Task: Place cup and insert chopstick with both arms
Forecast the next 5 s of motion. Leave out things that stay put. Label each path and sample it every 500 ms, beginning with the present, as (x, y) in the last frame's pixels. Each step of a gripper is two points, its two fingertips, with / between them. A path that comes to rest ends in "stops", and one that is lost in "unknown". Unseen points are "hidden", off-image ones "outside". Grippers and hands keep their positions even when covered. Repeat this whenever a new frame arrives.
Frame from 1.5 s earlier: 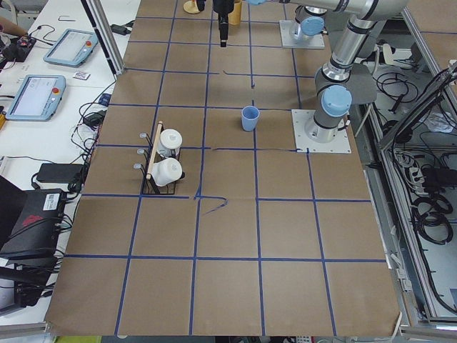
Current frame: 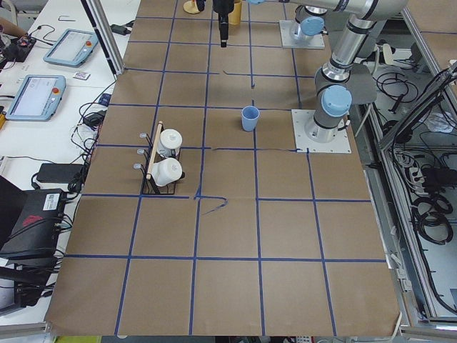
robot's left gripper: (224, 48)/(223, 35) (225, 49)/(223, 36) (225, 49)/(223, 36) (225, 49)/(223, 36) (225, 49)/(224, 36) (226, 49)/(224, 36) (226, 49)/(224, 37) (226, 50)/(225, 37) (227, 54)/(227, 41) (234, 78)/(234, 64) (244, 98)/(244, 85)

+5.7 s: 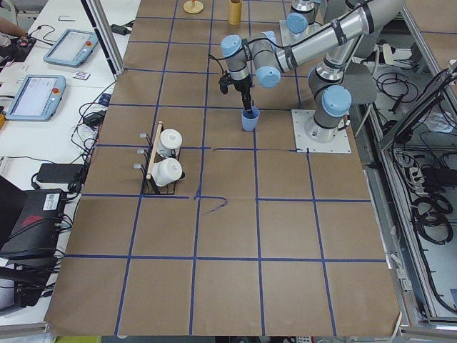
light blue cup: (250, 119) (250, 119) (246, 113) (241, 107) (238, 94) (235, 81) (232, 70) (230, 63) stops
robot's left gripper: (251, 113)/(249, 100) (254, 114)/(253, 107) (251, 111)/(251, 110) (242, 101)/(242, 100) (238, 85)/(238, 85) (235, 72)/(234, 72) (227, 62)/(226, 61) (226, 57)/(225, 57) (227, 57)/(223, 55) (224, 52)/(213, 44) (216, 40)/(209, 27)

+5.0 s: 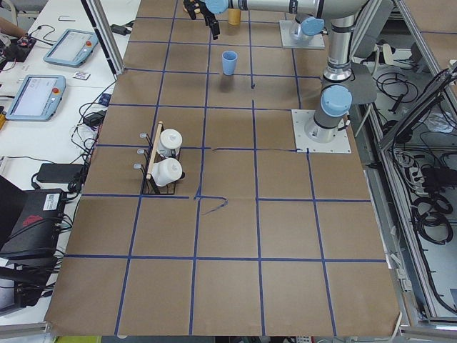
pink chopstick: hidden hidden hidden (211, 26) hidden hidden hidden hidden (227, 57) stops
robot's left gripper: (216, 40)/(209, 28) (219, 44)/(219, 31) (227, 56)/(228, 43) (222, 56)/(221, 43) stops
robot's right gripper: outside outside outside (208, 0)/outside (215, 1)/(215, 0) (218, 4)/(218, 4) (217, 9)/(217, 8) (217, 11)/(218, 10) (216, 10)/(218, 1) (212, 2)/outside outside

